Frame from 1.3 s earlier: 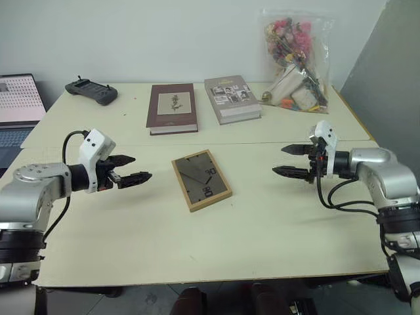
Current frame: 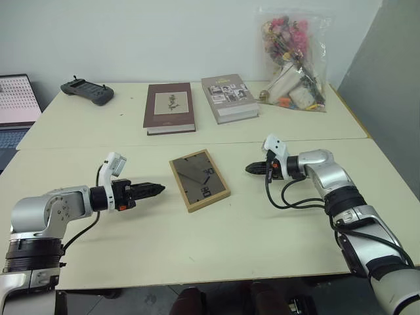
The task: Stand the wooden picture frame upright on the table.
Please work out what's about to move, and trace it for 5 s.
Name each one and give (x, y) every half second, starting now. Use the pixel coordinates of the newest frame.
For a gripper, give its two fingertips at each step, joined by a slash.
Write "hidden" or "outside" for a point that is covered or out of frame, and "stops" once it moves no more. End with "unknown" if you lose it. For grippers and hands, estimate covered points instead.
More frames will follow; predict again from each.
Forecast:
wooden picture frame: (200, 180) (200, 180) (199, 181) (204, 179) (216, 158) (221, 138) (223, 137) (212, 136) (211, 139) (220, 161) (224, 152)
left gripper: (165, 188)/(161, 190) (179, 193)/(173, 202) (190, 193)/(184, 202) (200, 192)/(195, 198) (210, 178)/(206, 183) (215, 164)/(211, 169) (216, 164)/(212, 169) (203, 163)/(199, 168) (201, 162)/(196, 167) (209, 181)/(204, 186) (204, 176)/(192, 172)
right gripper: (245, 169)/(247, 169) (229, 173)/(232, 173) (216, 182)/(219, 182) (215, 182)/(218, 183) (229, 157)/(235, 153) (217, 141)/(229, 121) (218, 147)/(227, 120) (268, 133)/(276, 117) (268, 147)/(276, 116) (234, 160)/(238, 138) (235, 162)/(238, 145)

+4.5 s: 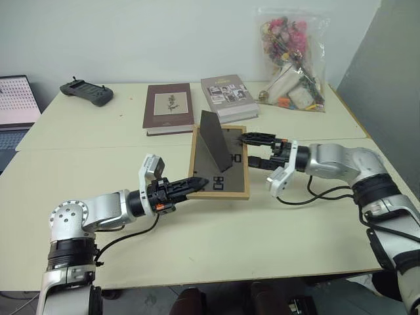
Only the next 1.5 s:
wooden picture frame: (220, 161) (224, 152) (228, 143) (225, 137)
left gripper: (209, 181)/(204, 186) (204, 176)/(192, 172) (199, 170)/(180, 159) (201, 182)/(178, 163)
right gripper: (234, 160)/(238, 138) (235, 162)/(238, 145) (235, 164)/(239, 152) (229, 165)/(233, 159)

